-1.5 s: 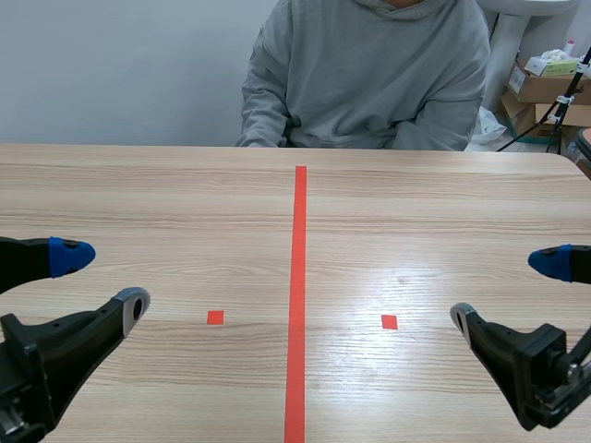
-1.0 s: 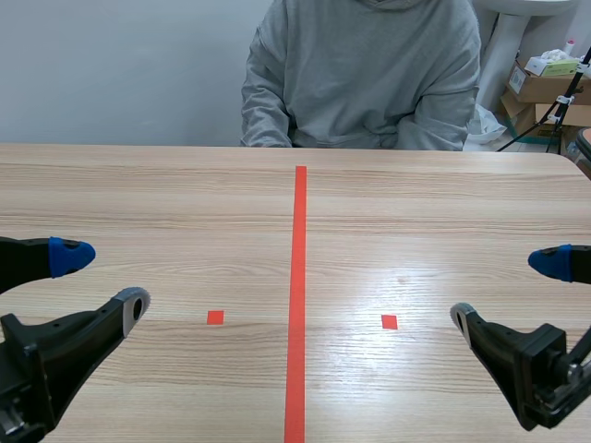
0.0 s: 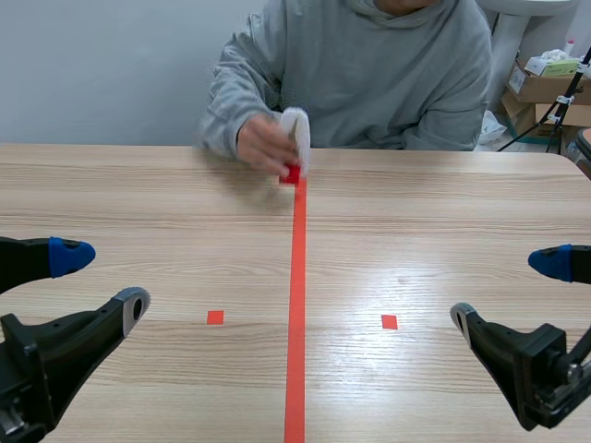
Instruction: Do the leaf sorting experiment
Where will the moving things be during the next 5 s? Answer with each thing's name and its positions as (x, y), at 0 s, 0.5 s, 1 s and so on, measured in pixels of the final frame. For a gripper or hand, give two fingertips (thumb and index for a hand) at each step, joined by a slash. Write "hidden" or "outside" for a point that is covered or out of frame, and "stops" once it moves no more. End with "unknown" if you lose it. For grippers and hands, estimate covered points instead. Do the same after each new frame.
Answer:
white fern leaf plaque with red brick: (295, 146) (295, 176) (295, 207) (295, 232) stops
human hand: (295, 143)/(297, 162) (309, 133)/(313, 154) (323, 124)/(328, 146) (333, 116)/(340, 140) outside outside outside outside outside outside outside
robot's right gripper: (469, 302)/(544, 259) (469, 302)/(544, 259) (469, 302)/(544, 259) (469, 302)/(544, 259) (469, 302)/(544, 259) (469, 302)/(544, 259) (476, 294)/(550, 246) (424, 232)/(479, 190) (330, 217)/(370, 177) (279, 234)/(317, 194) (283, 226)/(311, 197)

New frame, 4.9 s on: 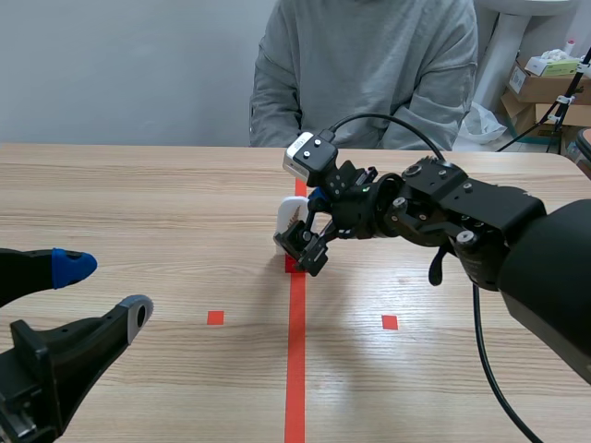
white fern leaf plaque with red brick: (295, 232) (303, 227) (311, 222) (332, 217) (406, 212) (480, 207) (523, 208) (520, 218) stops
robot's right gripper: (282, 227)/(312, 196) (291, 216)/(303, 204) (296, 211)/(298, 209) (364, 189)/(367, 187) (559, 175)/(564, 174) (554, 162)/(559, 162) (535, 198)/(540, 199) (513, 199)/(563, 200) (496, 242)/(561, 236) (520, 288)/outside (473, 309)/(540, 250)

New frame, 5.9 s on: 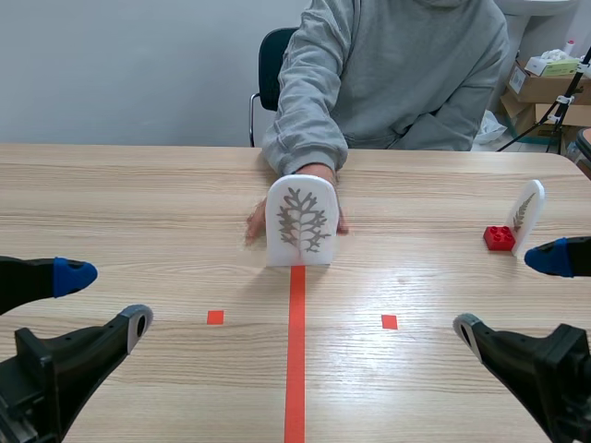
large white plaque with branching grey leaf: (302, 221) (302, 221) (302, 221) (302, 221) (302, 221) (302, 221) (302, 221) (302, 221) (302, 221) (298, 221) (320, 203)
robot's right gripper: (468, 313)/(536, 257) (468, 311)/(536, 256) (468, 311)/(536, 256) (474, 316)/(543, 258) (488, 309)/(560, 251) (446, 260)/(495, 214) (329, 229)/(366, 189) (270, 237)/(308, 197) (287, 228)/(306, 207) (294, 220)/(300, 214) (296, 218)/(299, 215)

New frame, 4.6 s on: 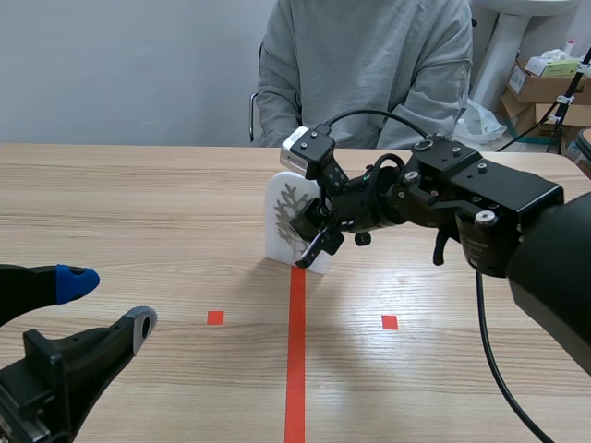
large white plaque with branching grey leaf: (297, 221) (326, 198) (372, 199) (431, 216) (489, 233) (513, 240) stops
small white ivy leaf plaque with blue brick: hidden hidden hidden hidden hidden hidden hidden hidden (234, 81) (287, 226) (295, 232)
human hand: outside outside outside outside outside outside outside outside (251, 67)/(222, 77) (299, 216)/(272, 224) (300, 205)/(255, 231)
robot's right gripper: (295, 219)/(299, 215) (301, 212)/(304, 209) (425, 208)/(429, 206) (509, 212)/(514, 211) (512, 230)/(534, 227) (496, 245)/(548, 234) (507, 300)/(560, 275) (507, 282)/(559, 243) (502, 272)/(553, 238) stops

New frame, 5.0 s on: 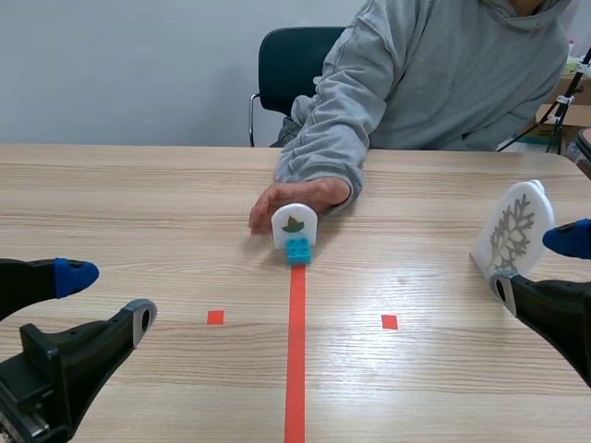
small white ivy leaf plaque with blue brick: (295, 232) (295, 232) (295, 232) (295, 232) (295, 232) (296, 233) (298, 235) (301, 236) (303, 238) (301, 237) (275, 218)
human hand: (300, 205)/(255, 231) (291, 139)/(266, 141) outside outside outside outside outside outside outside outside outside
robot's left gripper: (95, 277)/(143, 304) (95, 277)/(143, 304) (95, 277)/(143, 304) (98, 259)/(145, 290) (166, 235)/(195, 264) (265, 210)/(290, 237) (290, 208)/(315, 235) (291, 207)/(315, 236) (301, 219)/(304, 223) (302, 219)/(305, 222) (279, 206)/(279, 206)

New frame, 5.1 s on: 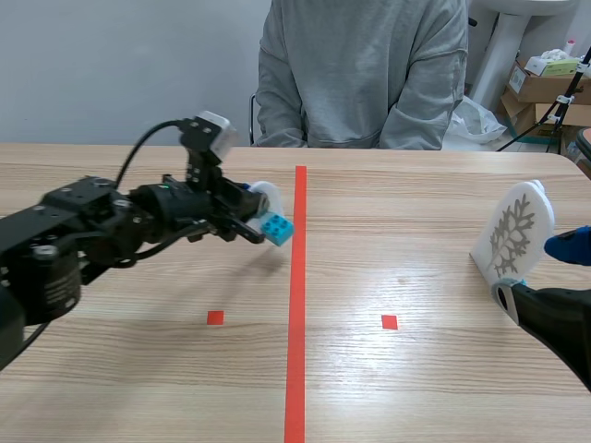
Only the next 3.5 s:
small white ivy leaf plaque with blue brick: (267, 211) (110, 189) (80, 191) (87, 215) (89, 222) stops
robot's left gripper: (255, 196)/(256, 196) (91, 175)/(91, 175) (64, 177)/(64, 177) (76, 202)/(76, 202) (51, 206)/(100, 209) (43, 202)/(105, 215) (93, 250)/(158, 291) (79, 320)/(146, 379)
robot's right gripper: (504, 281)/(555, 246) (504, 280)/(555, 245) (504, 280)/(555, 245) (504, 280)/(555, 245) (504, 280)/(555, 245) (504, 280)/(555, 245) (505, 285)/(556, 250) (507, 312)/(561, 272)

